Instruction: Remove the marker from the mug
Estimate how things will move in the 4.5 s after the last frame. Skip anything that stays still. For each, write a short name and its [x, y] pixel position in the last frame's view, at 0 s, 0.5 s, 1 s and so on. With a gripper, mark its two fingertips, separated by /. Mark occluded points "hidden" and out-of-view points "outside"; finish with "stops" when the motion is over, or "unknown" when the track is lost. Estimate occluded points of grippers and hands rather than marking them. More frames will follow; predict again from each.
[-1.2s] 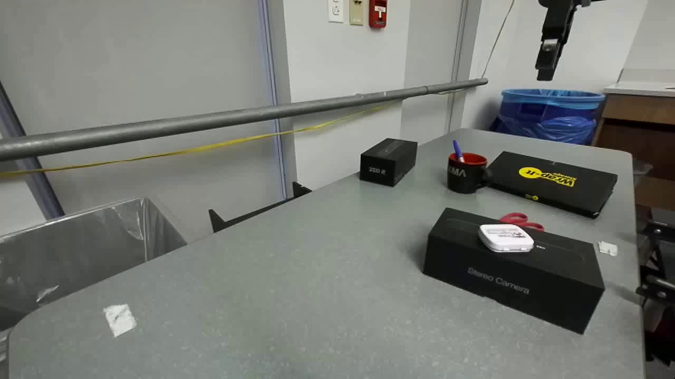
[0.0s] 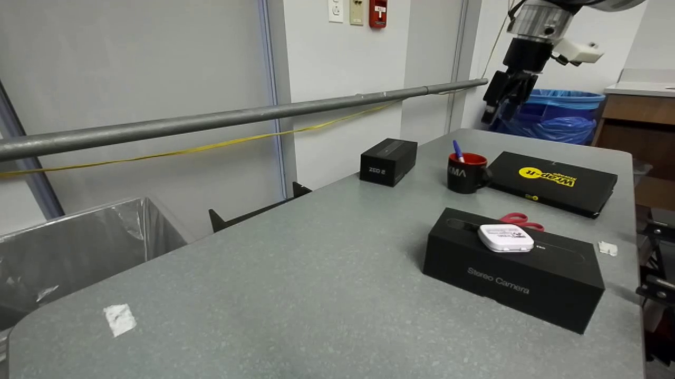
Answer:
marker with blue cap: [464, 164] [464, 164] [464, 164] [464, 164] [465, 164] [466, 164] [469, 161] [481, 133] [460, 170] [442, 202]
gripper: [505, 119]/[487, 123] [503, 127]/[484, 130] [485, 137]/[462, 140] [474, 143]/[449, 146] [469, 146]/[448, 148] [460, 150]/[454, 150] [459, 145]/[455, 146] [469, 114]/[465, 114] [443, 151]/[439, 152] [431, 181]/[424, 183]

